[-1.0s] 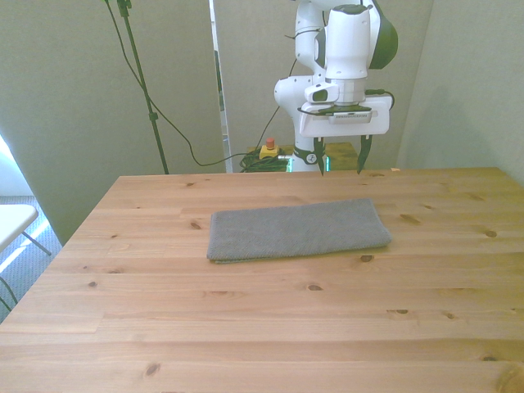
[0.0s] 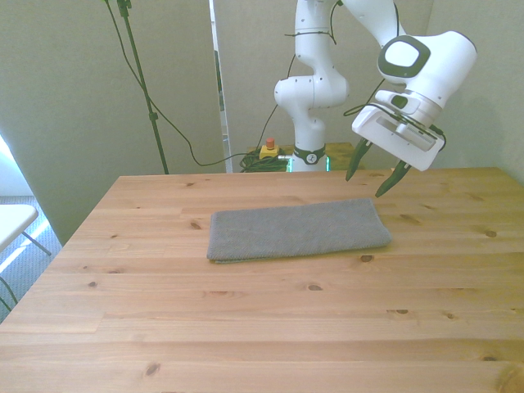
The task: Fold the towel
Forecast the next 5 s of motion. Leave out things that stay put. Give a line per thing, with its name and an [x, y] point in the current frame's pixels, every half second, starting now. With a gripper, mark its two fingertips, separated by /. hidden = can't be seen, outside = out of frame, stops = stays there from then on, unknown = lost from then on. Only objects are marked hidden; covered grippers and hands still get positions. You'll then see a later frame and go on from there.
gray towel: [298, 230] [298, 230] [298, 230] [298, 230] [298, 230] [298, 230] [296, 231] [278, 229] [264, 223] [253, 223] [242, 223]
gripper: [351, 177]/[378, 191] [381, 186]/[404, 202] [386, 205]/[409, 220] [363, 207]/[386, 224] [356, 209]/[379, 227] [358, 216]/[375, 228] [360, 222]/[365, 225] [338, 200]/[338, 200] [303, 185]/[303, 185] [263, 176]/[264, 176] [234, 192]/[234, 192]

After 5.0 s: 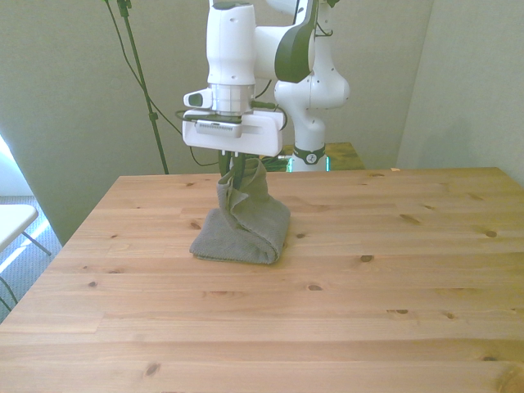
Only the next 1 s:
gripper: [234, 192]/[234, 192] [219, 208]/[219, 208] [208, 196]/[220, 199]

